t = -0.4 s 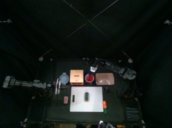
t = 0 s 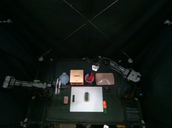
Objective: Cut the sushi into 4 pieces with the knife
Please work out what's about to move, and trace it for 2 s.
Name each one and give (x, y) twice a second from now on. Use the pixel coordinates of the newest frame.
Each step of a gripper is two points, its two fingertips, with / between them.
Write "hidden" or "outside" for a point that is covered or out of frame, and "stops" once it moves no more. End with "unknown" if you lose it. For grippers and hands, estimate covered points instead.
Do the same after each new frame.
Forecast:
red plastic knife: (91, 76) (91, 77) (88, 80) (87, 85) (86, 86)
robot's left gripper: (69, 86)/(69, 87) (69, 83)/(69, 85) (71, 82)/(71, 88) (76, 83)/(76, 89) (78, 83)/(78, 89)
robot's right gripper: (92, 72)/(92, 72) (95, 74)/(95, 74) (93, 81)/(93, 81) (92, 86)/(92, 86) (92, 87)/(92, 87)

